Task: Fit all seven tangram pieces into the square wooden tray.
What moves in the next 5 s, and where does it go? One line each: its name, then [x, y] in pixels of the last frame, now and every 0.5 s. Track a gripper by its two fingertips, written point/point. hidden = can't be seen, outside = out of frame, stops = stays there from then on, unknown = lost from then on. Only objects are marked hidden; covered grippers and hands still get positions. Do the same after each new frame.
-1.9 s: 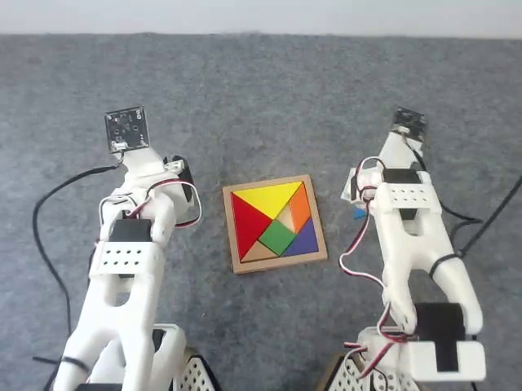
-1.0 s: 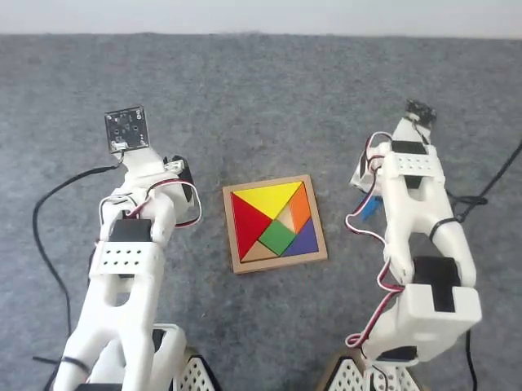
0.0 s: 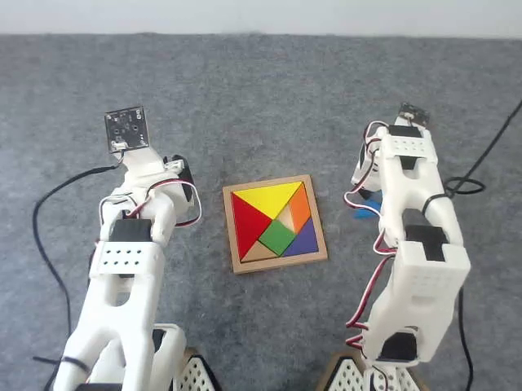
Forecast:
small blue triangle tangram piece: [369, 210] [370, 211] [372, 212] [379, 202] [381, 193] [378, 190] [378, 194] [381, 197] [384, 200] [387, 203] [382, 191]
right gripper: [366, 195]/[391, 202] [363, 208]/[390, 211] [360, 220]/[389, 220] [368, 208]/[394, 210] [375, 194]/[399, 200] [379, 176]/[400, 187] [373, 187]/[397, 189] [378, 203]/[402, 203] [386, 218]/[410, 218] [395, 233]/[418, 233] [400, 204]/[423, 208]

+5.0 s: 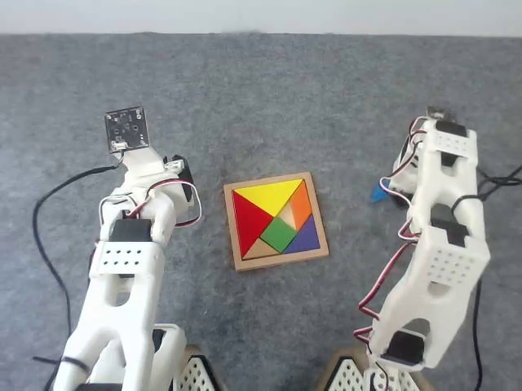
right gripper: [400, 204]/[423, 208] [384, 183]/[408, 185] [372, 182]/[401, 181] [364, 194]/[396, 189] [364, 199]/[398, 194] [366, 202]/[401, 199] [368, 204]/[401, 202] [369, 203]/[398, 202] [370, 202]/[398, 198] [369, 194]/[397, 193] [365, 183]/[396, 188]

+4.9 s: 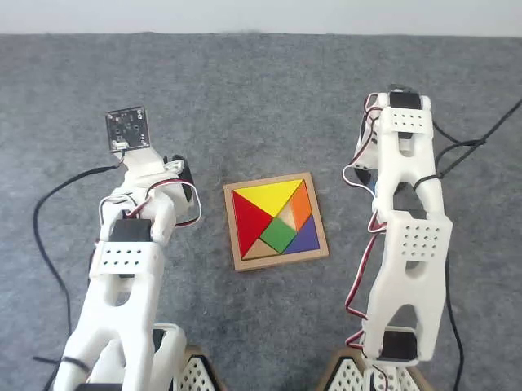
right gripper: [365, 183]/[397, 188] [363, 184]/[394, 188] [363, 185]/[394, 187] [363, 186]/[394, 187] [363, 187]/[394, 187] [366, 188]/[396, 187] [363, 193]/[392, 191] [360, 199]/[387, 195] stops

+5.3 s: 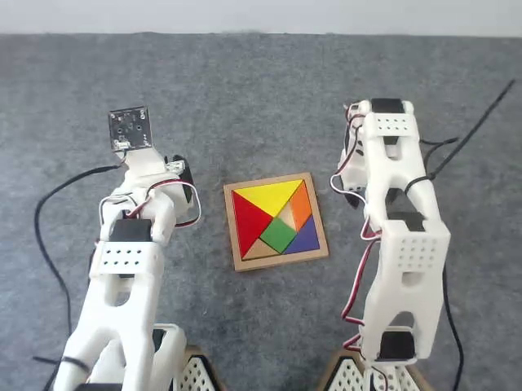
small blue triangle tangram piece: [378, 193] [378, 193] [377, 193] [376, 192] [376, 192] [376, 192] [376, 192] [372, 192] [352, 192] [345, 193] [346, 194]
right gripper: [356, 208]/[388, 201] [364, 207]/[397, 205] [365, 205]/[394, 202] [362, 201]/[387, 197] [361, 202]/[386, 198] [360, 202]/[386, 199] [364, 202]/[387, 196] [360, 201]/[383, 195] [341, 197]/[363, 190] [335, 198]/[356, 190] [337, 201]/[359, 194]

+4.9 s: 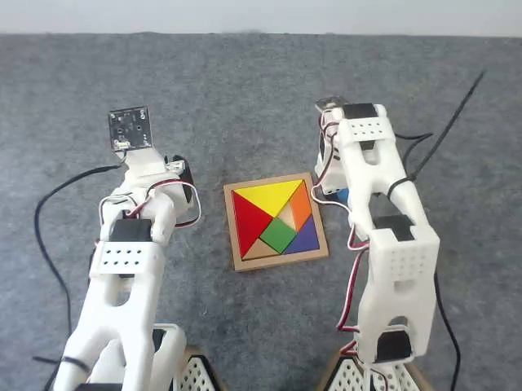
small blue triangle tangram piece: [346, 194] [347, 194] [347, 193] [344, 190] [341, 185] [342, 181] [344, 180] [342, 173] [342, 172] [341, 172] [331, 171]
right gripper: [337, 201]/[358, 193] [338, 200]/[360, 195] [337, 201]/[359, 193] [334, 196]/[356, 189] [329, 188]/[353, 183] [330, 184]/[354, 179] [334, 181]/[356, 177] [328, 173]/[352, 171] [331, 172]/[353, 170] [331, 173]/[353, 170] [320, 170]/[343, 166]

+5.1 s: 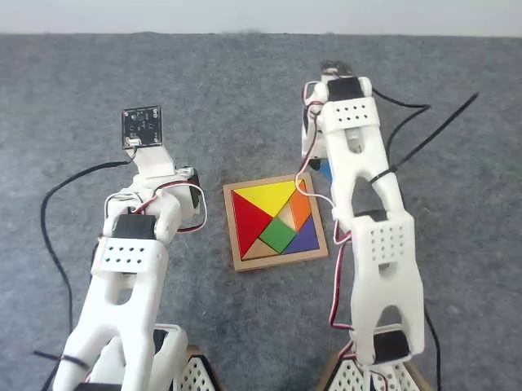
small blue triangle tangram piece: [329, 170] [307, 192] [289, 211] [288, 213] [286, 215] stops
left gripper: [165, 204]/[173, 204] [162, 204]/[170, 203] [159, 204]/[167, 202] [159, 204]/[167, 202] [159, 204]/[167, 202] [166, 197]/[174, 196] [184, 179]/[191, 179] [194, 195]/[201, 197] [198, 213]/[204, 214] [197, 219]/[203, 220] [191, 229]/[197, 230]
right gripper: [317, 169]/[340, 165] [297, 194]/[318, 187] [282, 214]/[300, 205] [282, 216]/[302, 207] [283, 219]/[303, 209] [290, 220]/[310, 210] [306, 219]/[325, 211] [346, 248]/[362, 243] [377, 286]/[388, 285] [385, 290]/[395, 289] [385, 290]/[395, 289]

